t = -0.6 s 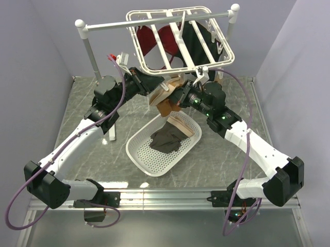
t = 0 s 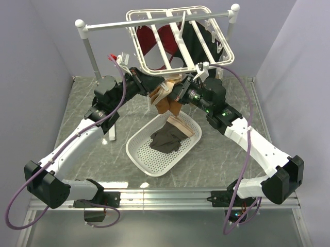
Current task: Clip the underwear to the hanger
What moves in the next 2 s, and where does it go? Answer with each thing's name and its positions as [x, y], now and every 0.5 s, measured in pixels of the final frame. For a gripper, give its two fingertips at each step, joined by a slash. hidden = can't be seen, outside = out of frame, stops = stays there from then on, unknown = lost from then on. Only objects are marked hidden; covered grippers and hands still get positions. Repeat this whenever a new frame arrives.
orange-brown underwear with beige waistband: [167, 96] [167, 93] [169, 94] [176, 99] [173, 98]
white clip hanger: [180, 41] [174, 42] [173, 43] [175, 43] [172, 42]
dark red bra: [157, 42] [150, 44] [147, 46] [147, 47] [144, 46]
dark green underwear: [199, 46] [191, 47] [189, 47] [189, 47] [185, 46]
robot's left gripper: [163, 79]/[163, 79] [161, 84]/[168, 84] [149, 89]/[159, 91] [131, 106]/[144, 107] [120, 110]/[136, 113]
robot's right gripper: [164, 90]/[164, 90] [163, 90]/[163, 90] [164, 92]/[164, 92] [173, 108]/[181, 106] [195, 120]/[207, 114]

